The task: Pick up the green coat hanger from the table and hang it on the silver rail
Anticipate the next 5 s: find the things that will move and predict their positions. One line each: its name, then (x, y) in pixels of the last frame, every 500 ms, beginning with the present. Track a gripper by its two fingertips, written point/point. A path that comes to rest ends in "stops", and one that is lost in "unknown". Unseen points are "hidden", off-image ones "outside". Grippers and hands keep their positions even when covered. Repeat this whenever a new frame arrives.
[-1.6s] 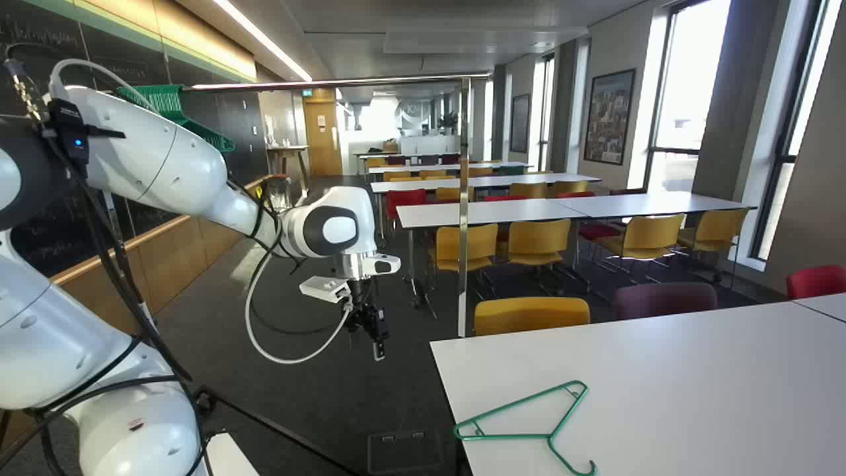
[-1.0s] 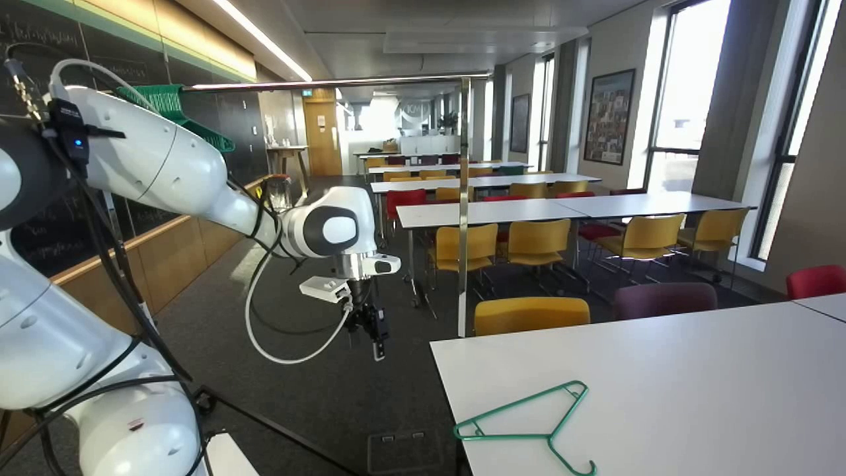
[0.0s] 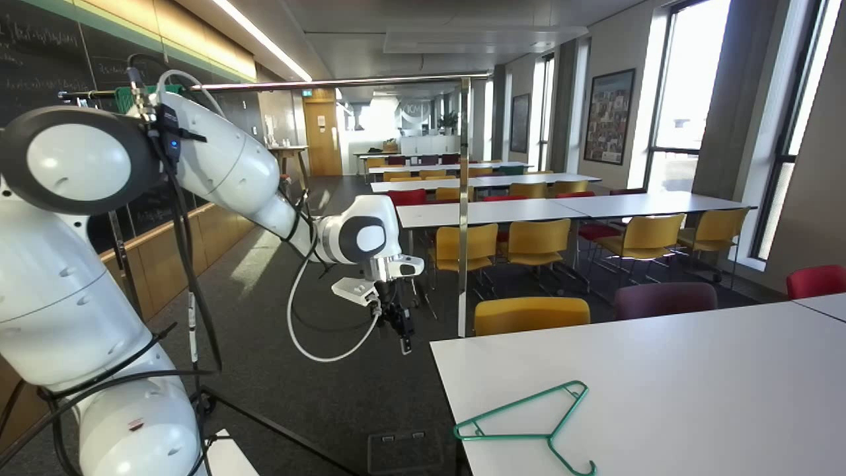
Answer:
gripper: (408, 352)/(387, 341) (443, 351)/(422, 338) (462, 353)/(441, 340) (461, 352)/(440, 339) (462, 355)/(441, 342) (476, 363)/(457, 348) (501, 370)/(482, 353) (520, 379)/(502, 361) (529, 383)/(511, 365) (533, 398)/(515, 379) (533, 397)/(515, 378)

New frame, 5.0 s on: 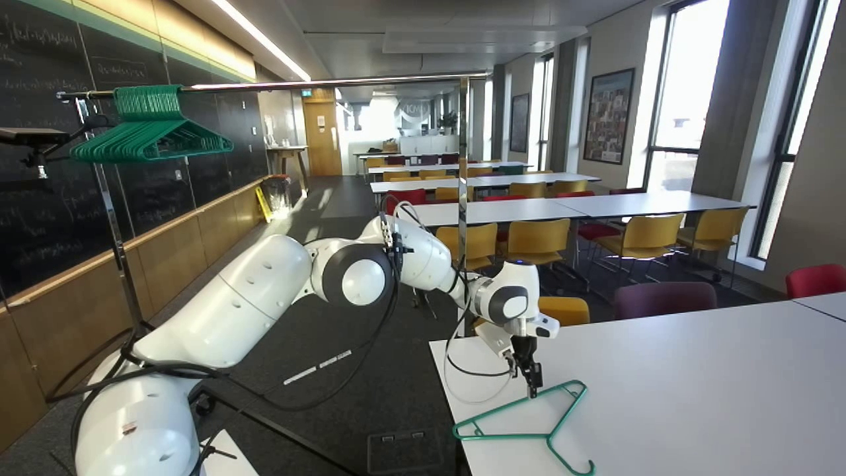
green coat hanger: (534, 420) (534, 420) (534, 420) (534, 420) (534, 420) (534, 420) (531, 420) (535, 416) (535, 400) (519, 383) (505, 377)
gripper: (533, 397)/(515, 378) (529, 404)/(511, 385) (529, 405)/(511, 386) (526, 409)/(508, 389) (527, 410)/(509, 388) (523, 408)/(514, 396) (521, 403)/(519, 400) (525, 401)/(523, 399) (527, 385)/(525, 383) (507, 375)/(505, 374) (487, 366)/(485, 365)

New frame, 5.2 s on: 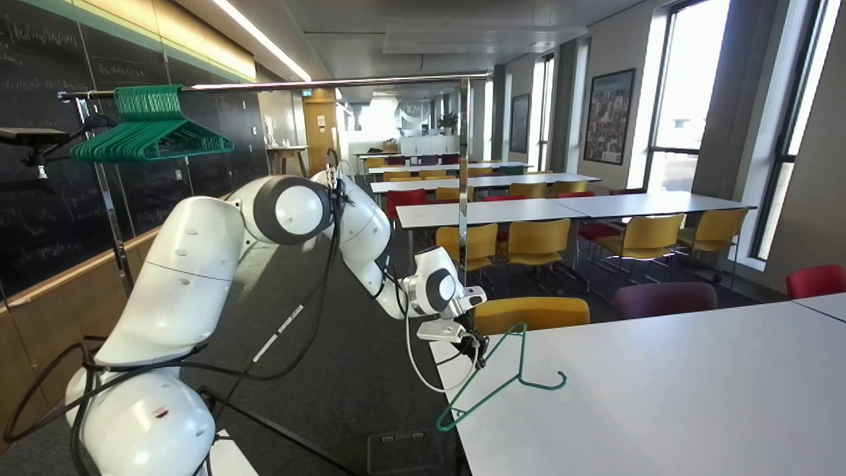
green coat hanger: (500, 377) (501, 361) (498, 337) (483, 309) (465, 284) (452, 273) (448, 267) (445, 260) (443, 257) (439, 250) (432, 221)
gripper: (483, 366)/(480, 366) (486, 358)/(483, 358) (486, 335)/(484, 336) (472, 314)/(470, 315) (451, 290)/(449, 291) (437, 278)/(436, 280) (431, 261)/(429, 263) (434, 261)/(433, 262) (435, 260)/(433, 261) (432, 259)/(430, 260) (420, 229)/(419, 231)

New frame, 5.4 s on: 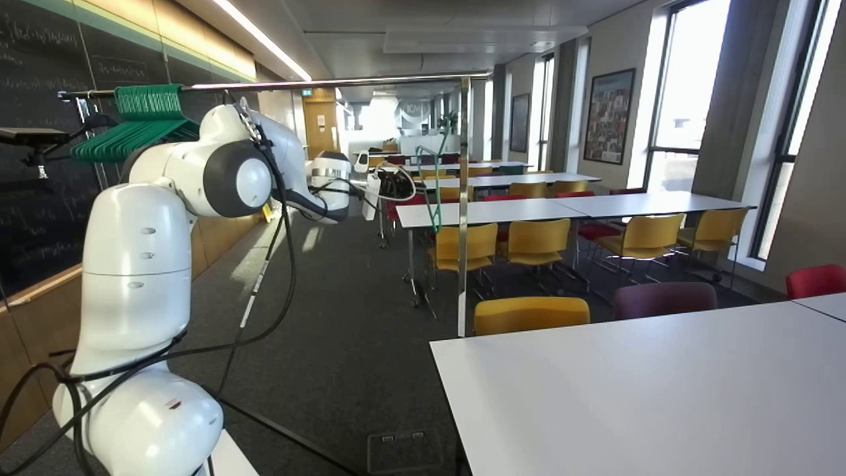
green coat hanger: (435, 176) (422, 142) (414, 131) (407, 122) (408, 115) (416, 109) (421, 107) (424, 112) (425, 117) stops
gripper: (426, 189)/(425, 191) (416, 154)/(415, 157) (416, 145)/(415, 148) (411, 129)/(412, 131) (415, 127)/(415, 130) (423, 126)/(423, 129) (424, 126)/(425, 129) (426, 134)/(426, 137) (427, 144)/(427, 147) (429, 148)/(429, 154) (421, 143)/(421, 165)

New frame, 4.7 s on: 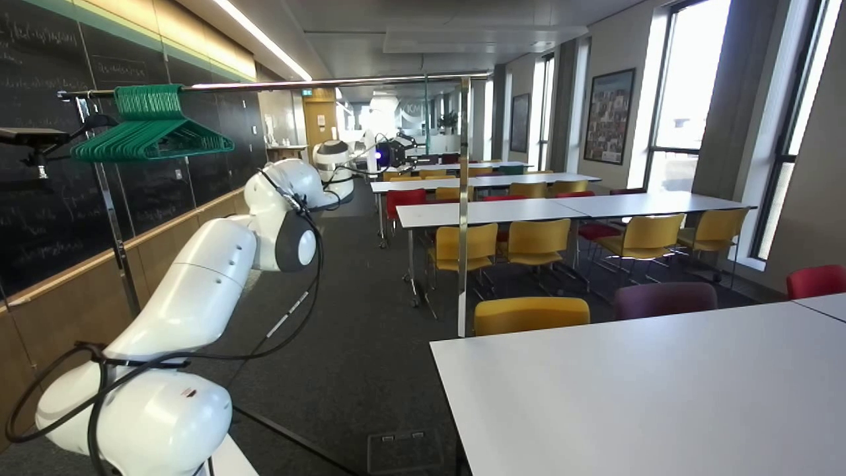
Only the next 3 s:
gripper: (429, 146)/(429, 158) (413, 146)/(411, 170) (388, 163)/(379, 181) (382, 179)/(368, 191) (384, 190)/(367, 195) (381, 214)/(364, 208) (371, 233)/(357, 220)

